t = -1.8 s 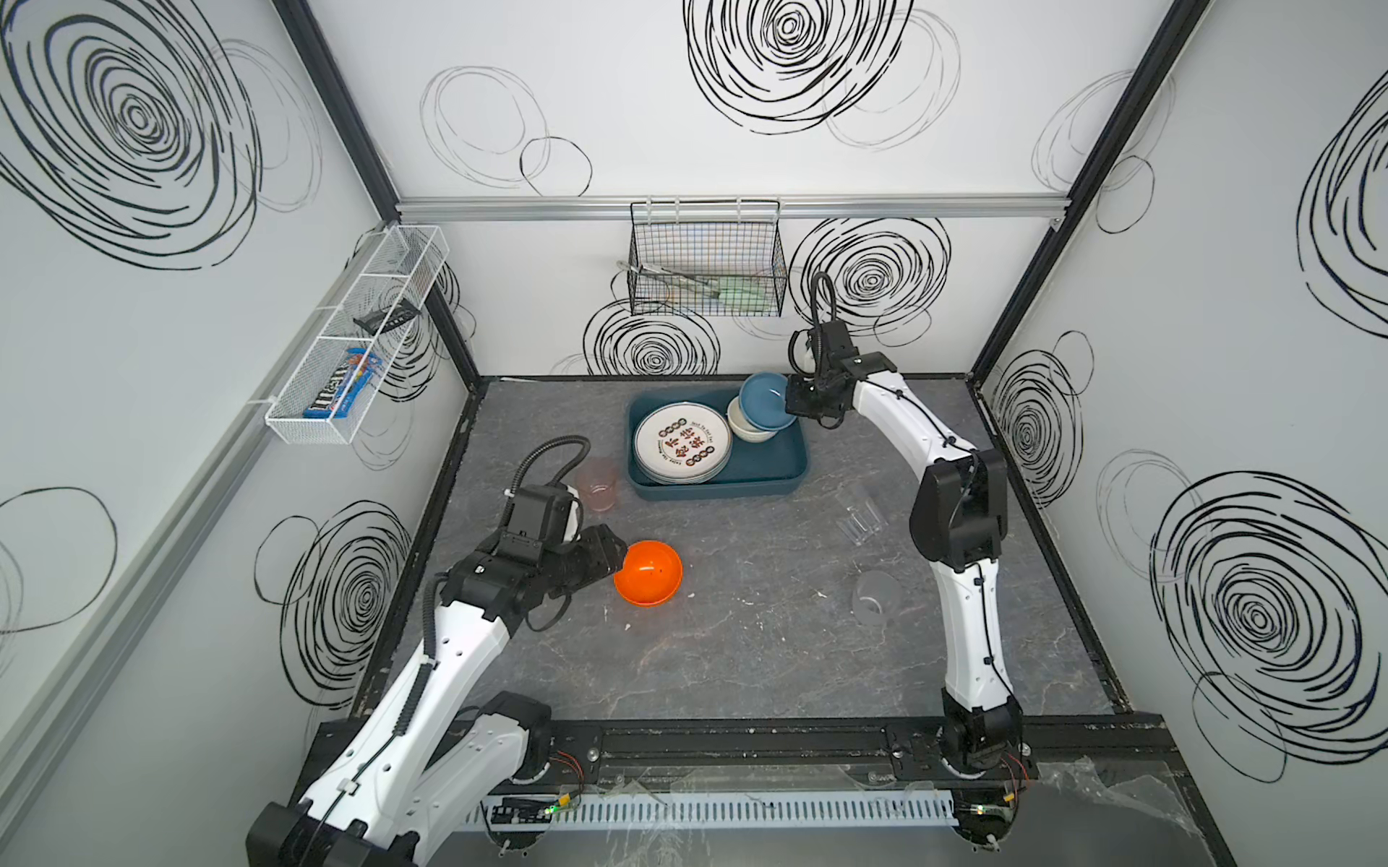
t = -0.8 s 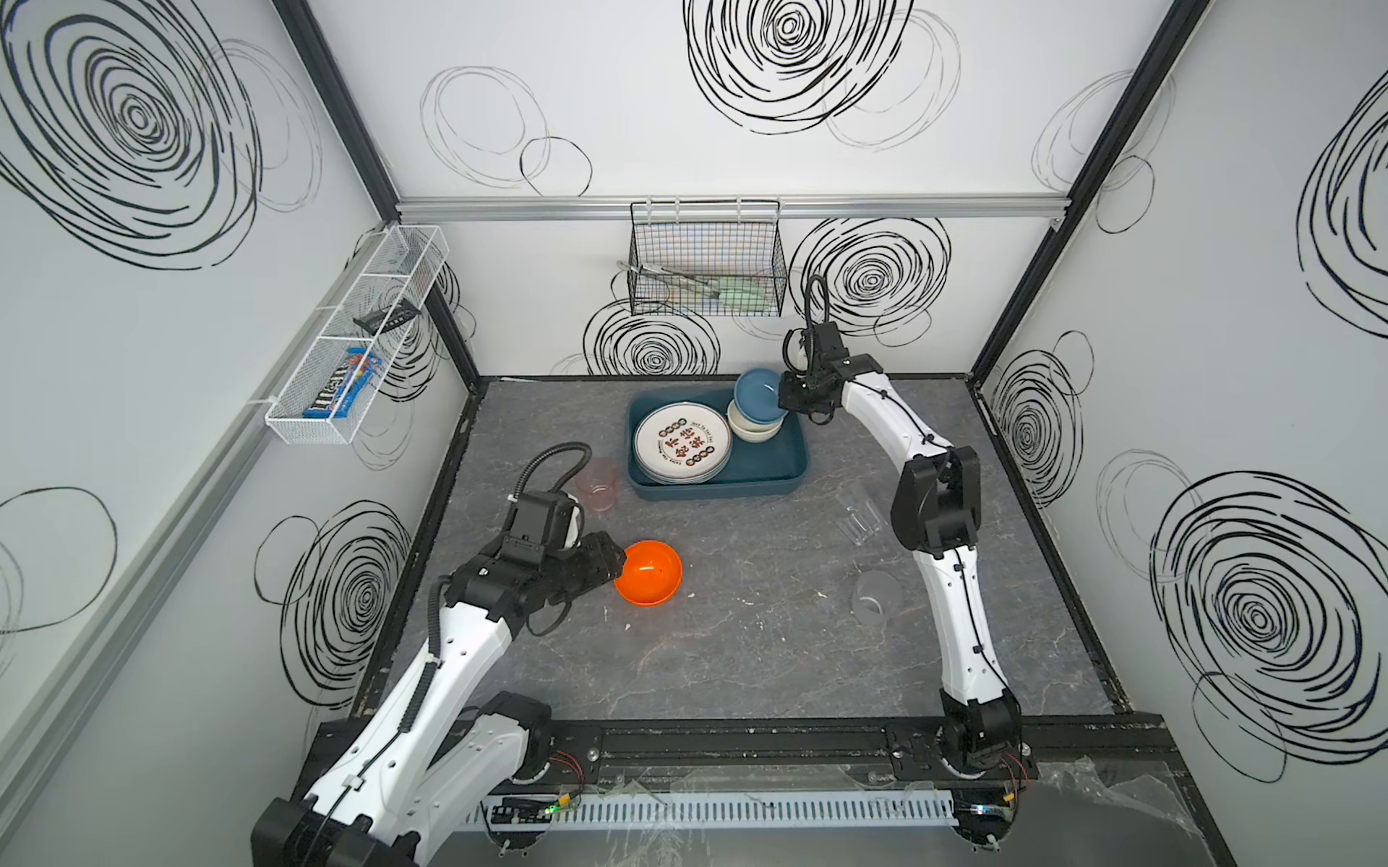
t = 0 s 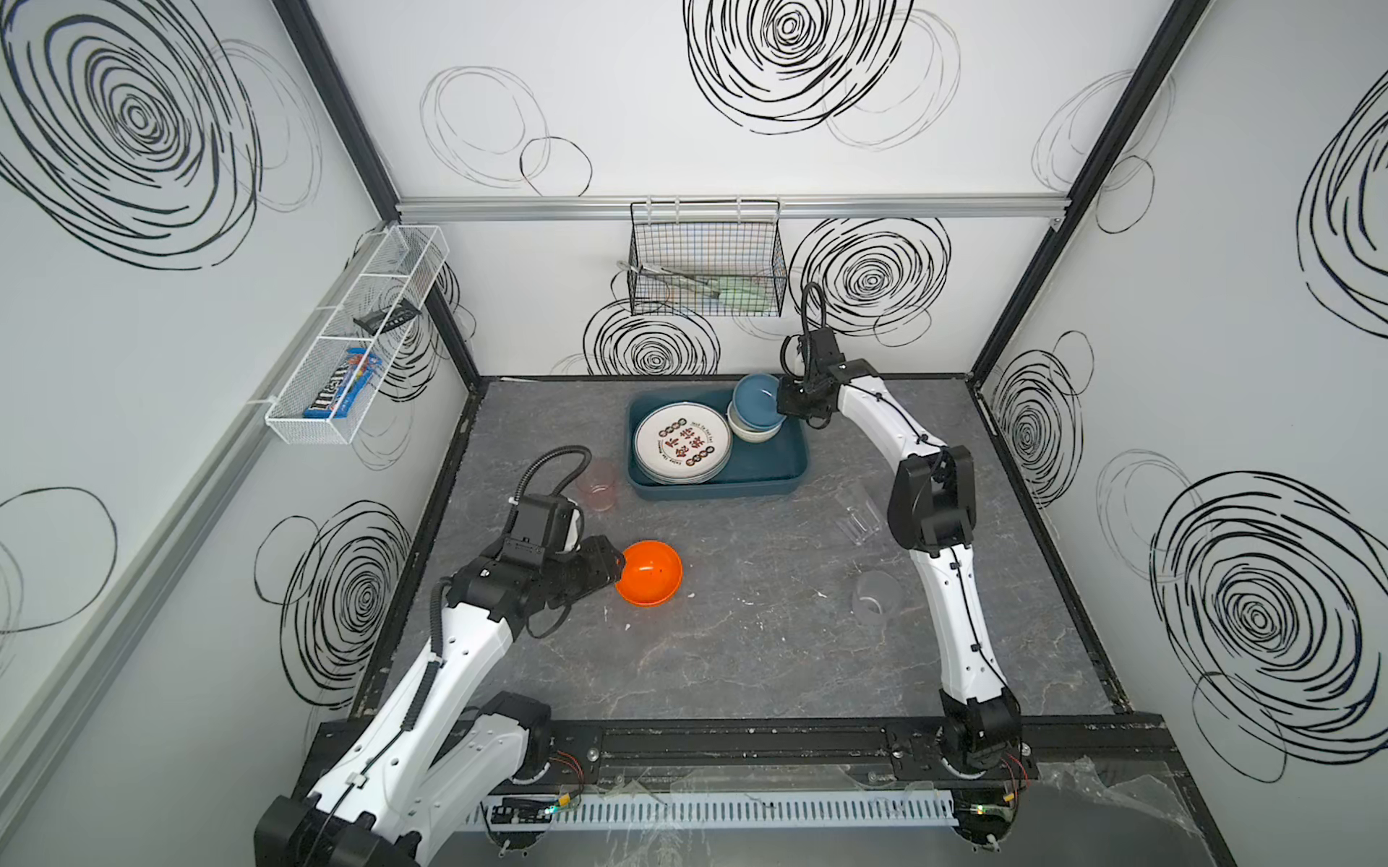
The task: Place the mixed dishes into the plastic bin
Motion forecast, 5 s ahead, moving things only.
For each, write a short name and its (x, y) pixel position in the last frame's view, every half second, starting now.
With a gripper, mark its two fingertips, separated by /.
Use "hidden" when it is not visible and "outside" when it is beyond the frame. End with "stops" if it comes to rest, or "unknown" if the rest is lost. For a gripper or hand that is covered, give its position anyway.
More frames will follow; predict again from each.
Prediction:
orange bowl: (648, 572) (648, 572) (648, 572) (648, 572) (648, 572) (650, 573) (660, 572) (673, 557) (686, 547) (699, 545) (711, 542)
robot's left gripper: (604, 572)/(628, 558) (604, 573)/(629, 559) (604, 574)/(629, 559) (602, 582)/(629, 566) (616, 589)/(638, 576) (631, 586)/(642, 580) (638, 584)/(640, 583) (649, 562)/(651, 561) (664, 558)/(666, 557) (667, 557)/(669, 557) (663, 547)/(683, 540)
robot's right gripper: (782, 401)/(786, 402) (779, 401)/(787, 403) (775, 400)/(787, 403) (790, 399)/(805, 404) (776, 476)/(790, 479) (769, 505)/(782, 505) (759, 515)/(772, 514) (728, 530)/(743, 525) (708, 543)/(722, 539) (705, 536)/(712, 534) (724, 537)/(726, 537)

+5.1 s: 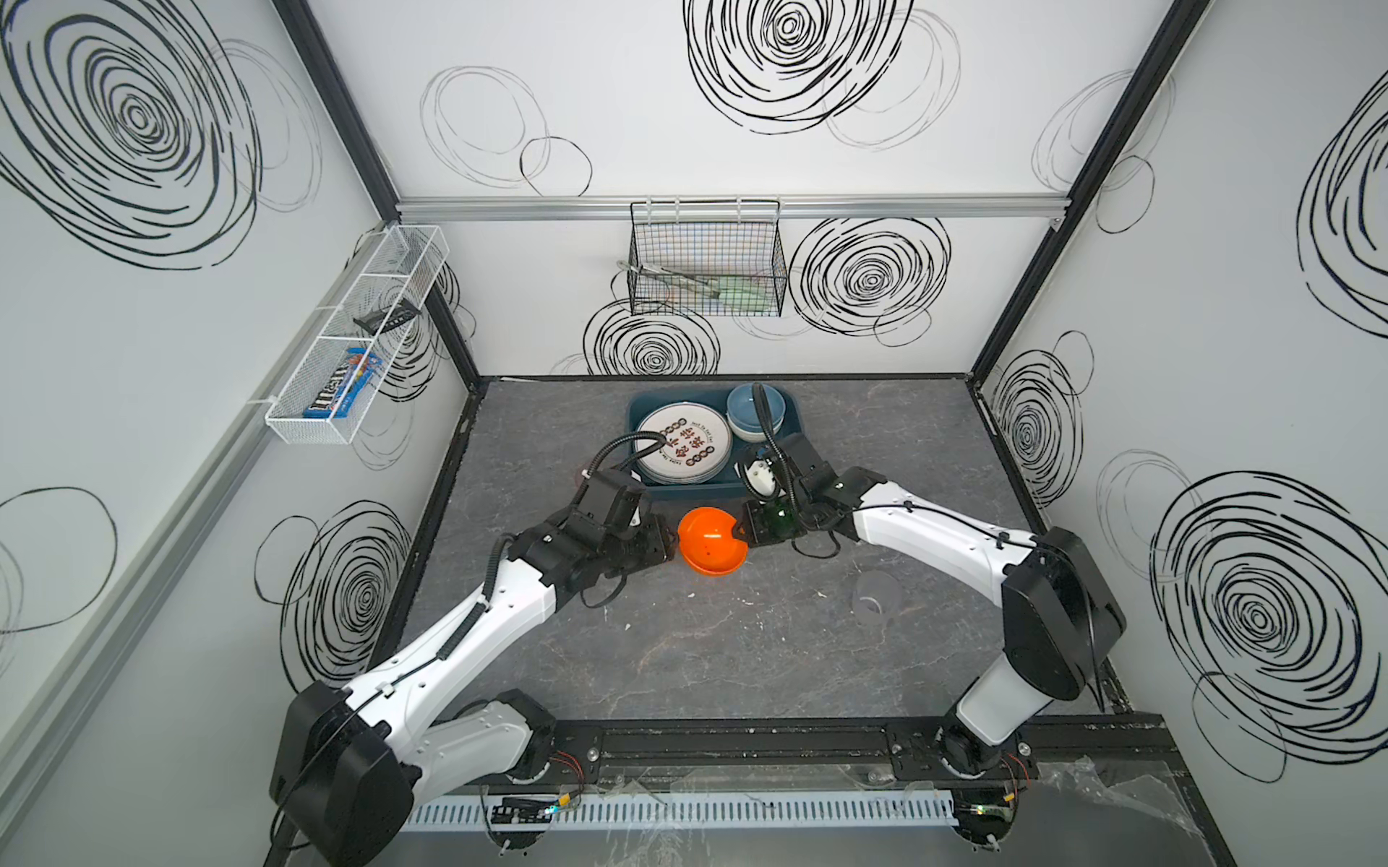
orange bowl: (714, 542) (762, 468) (783, 416) (776, 394) (768, 388) (766, 394) (761, 399) stops
robot's left gripper: (662, 544)/(682, 536) (632, 542)/(659, 529) (625, 548)/(651, 533) (622, 550)/(649, 534) (618, 557)/(645, 541) (617, 561)/(644, 545) (617, 565)/(643, 549) (617, 567)/(643, 551) (617, 568)/(643, 551) (622, 565)/(649, 549) (649, 559)/(677, 547)
robot's right gripper: (731, 531)/(732, 531) (792, 459)/(794, 459) (811, 415)/(813, 415) (799, 395)/(800, 396) (790, 388)/(792, 389) (788, 394)/(790, 395) (784, 398)/(787, 399) (778, 398)/(784, 400) (775, 394)/(787, 398) (799, 382)/(815, 387) (836, 437)/(859, 445)

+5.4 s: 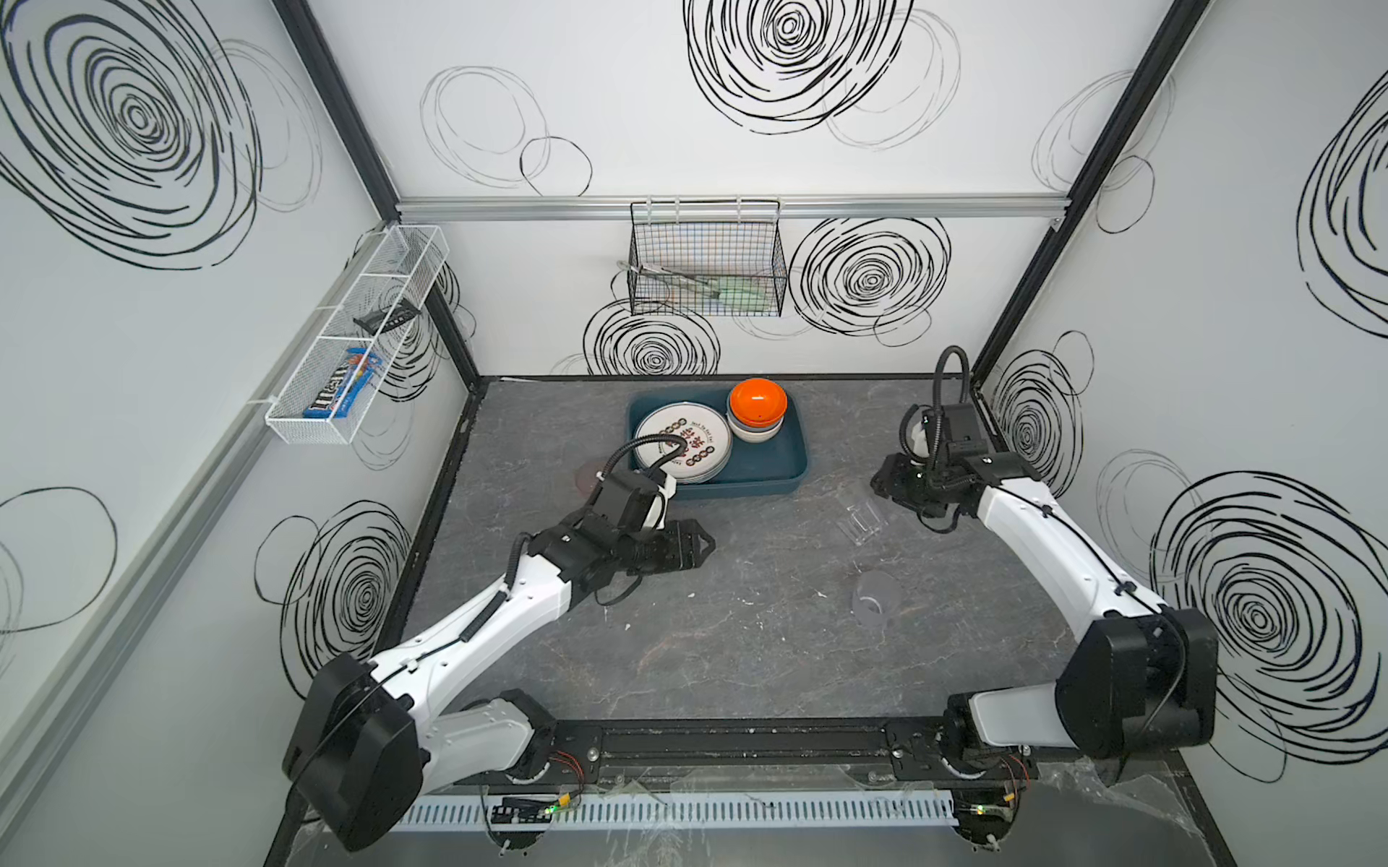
clear faceted glass: (859, 509) (859, 509) (859, 509) (859, 509) (859, 509) (859, 509) (859, 512) (857, 520) (848, 506) (840, 492) (828, 478)
robot's left gripper: (690, 549)/(720, 544) (724, 541)/(754, 540) (725, 541)/(755, 540) (715, 560)/(745, 558) (704, 577)/(732, 575) (698, 577)/(723, 575) (693, 578)/(719, 575) (692, 579)/(717, 575) (691, 579)/(716, 576) (682, 579)/(710, 574) (671, 566)/(698, 557)
robot's right gripper: (872, 481)/(898, 492) (875, 498)/(909, 519) (861, 480)/(897, 499) (850, 464)/(885, 476) (839, 468)/(873, 476) (836, 481)/(868, 486) (840, 490)/(869, 494) (852, 502)/(870, 504) (872, 500)/(876, 500) (868, 490)/(872, 490) (849, 457)/(852, 458)

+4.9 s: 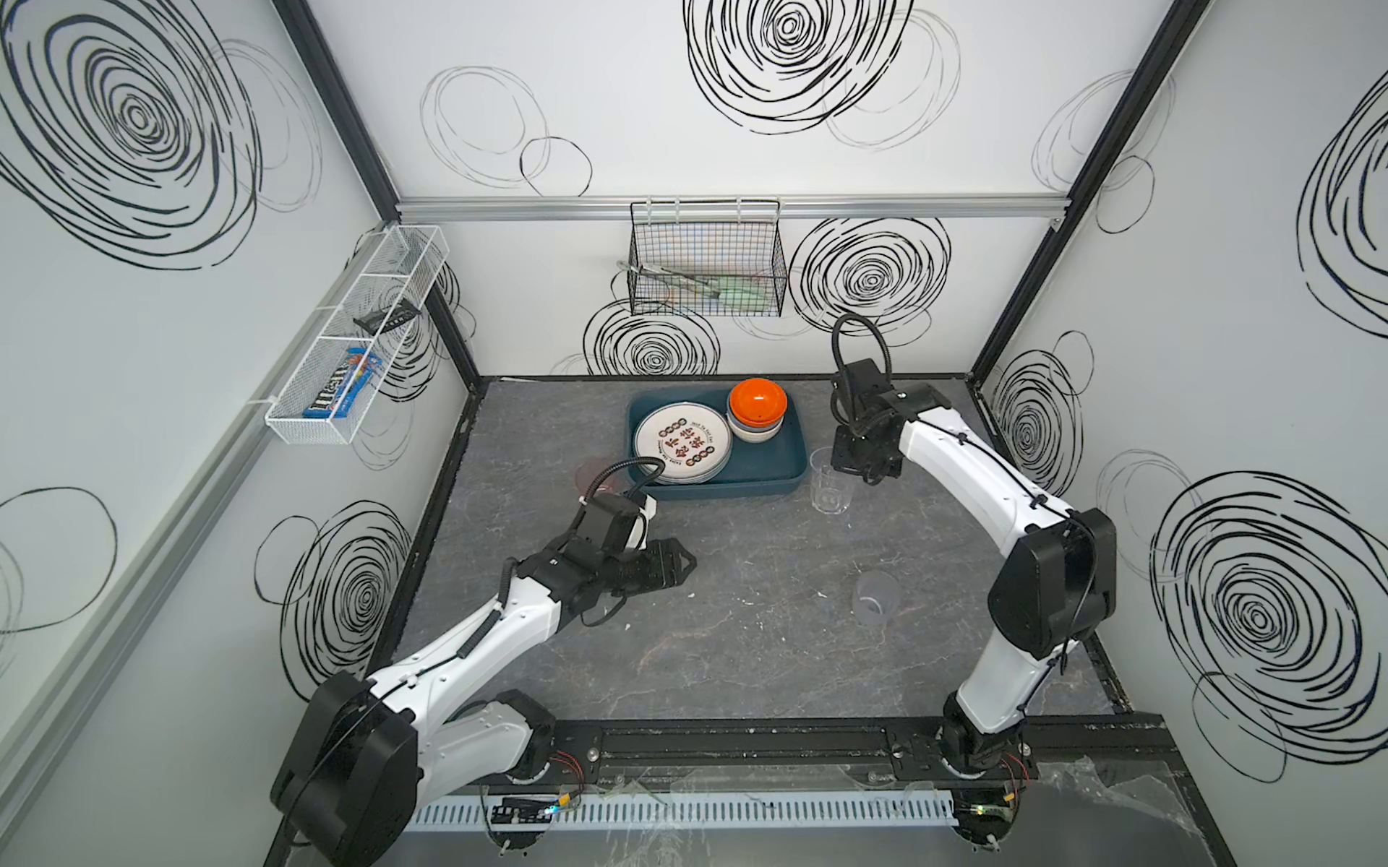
clear faceted glass: (833, 481) (807, 463) (782, 446) (773, 446) (769, 453) stops
robot's left gripper: (673, 568)/(701, 561) (655, 560)/(682, 549) (641, 559)/(667, 546) (637, 567)/(662, 553) (634, 567)/(659, 553) (631, 572)/(656, 558) (628, 575)/(653, 559) (624, 573)/(650, 557) (628, 562)/(655, 552) (683, 570)/(711, 574) (724, 589)/(755, 603)
robot's right gripper: (854, 465)/(857, 466) (819, 422)/(822, 423) (799, 422)/(802, 423) (793, 424)/(796, 425) (787, 434)/(790, 435) (784, 446)/(786, 447) (774, 447)/(788, 448) (783, 429)/(799, 431) (781, 467)/(802, 468) (843, 499)/(864, 503) (884, 563)/(907, 572)

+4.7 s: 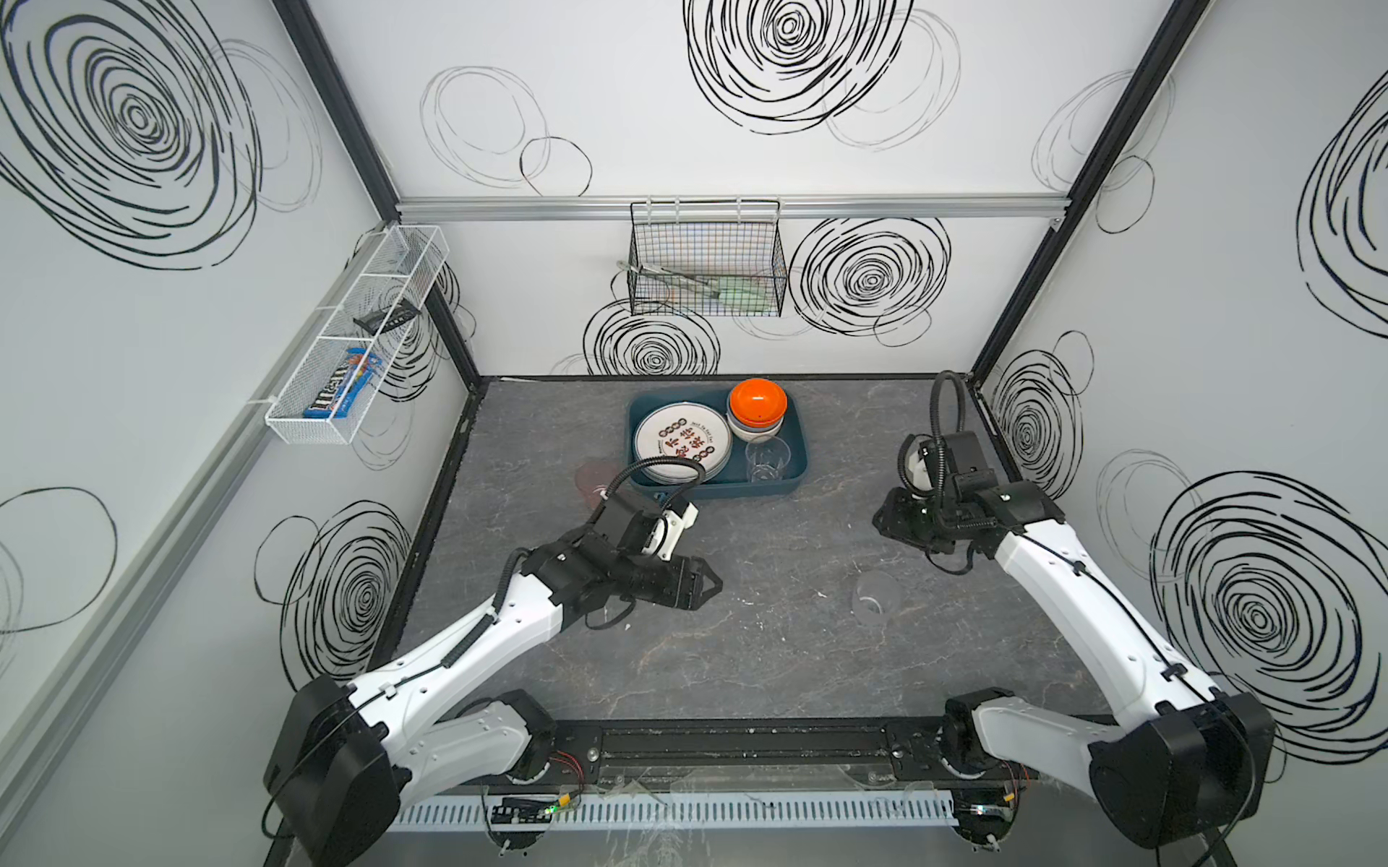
frosted translucent cup: (874, 594) (874, 594) (874, 594) (872, 592) (849, 564) (809, 516) (791, 473) (777, 441) (772, 440) (768, 451) (766, 455)
robot's left gripper: (698, 580)/(728, 587) (729, 590)/(760, 605) (730, 584)/(762, 600) (728, 584)/(761, 600) (704, 577)/(737, 586) (671, 557)/(704, 557) (656, 554)/(687, 549) (650, 554)/(681, 548) (648, 560)/(679, 555) stops
robot's right gripper: (872, 521)/(893, 529) (888, 577)/(911, 587) (892, 609)/(908, 616) (895, 607)/(897, 608) (869, 573)/(870, 574) (830, 525)/(831, 526) (813, 473)/(814, 473) (801, 437)/(802, 437) (792, 438)/(794, 438) (789, 445)/(790, 445) (784, 451)/(790, 451)

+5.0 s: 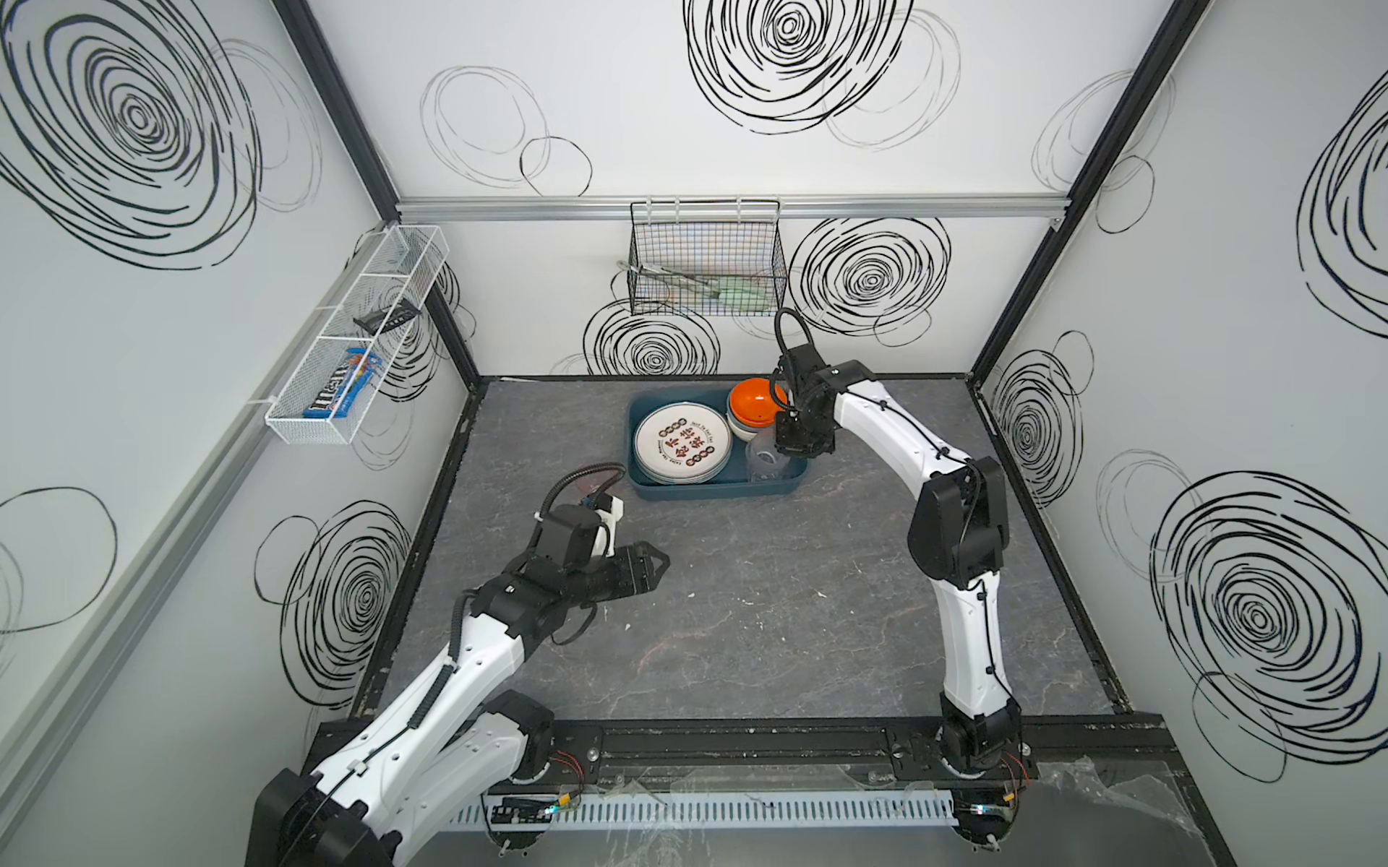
pink translucent cup: (599, 486) (599, 486) (599, 486) (599, 486) (599, 486) (599, 486) (600, 488) (599, 484) (646, 502) (698, 520) (720, 526)
robot's left gripper: (643, 567)/(673, 560) (636, 565)/(666, 556) (616, 544)/(645, 530) (587, 509)/(615, 492) (573, 503)/(596, 485) (577, 492)/(595, 476) (584, 491)/(592, 484) (581, 490)/(582, 489) (622, 497)/(624, 497) (688, 518)/(690, 518) (709, 529)/(711, 528)
robot's right gripper: (784, 451)/(790, 451) (786, 443)/(799, 444) (779, 442)/(792, 443) (742, 471)/(756, 467) (715, 509)/(728, 501) (725, 520)/(739, 511) (726, 518)/(741, 509) (730, 514)/(746, 506) (746, 502)/(768, 495) (738, 498)/(761, 494) (722, 514)/(742, 510)

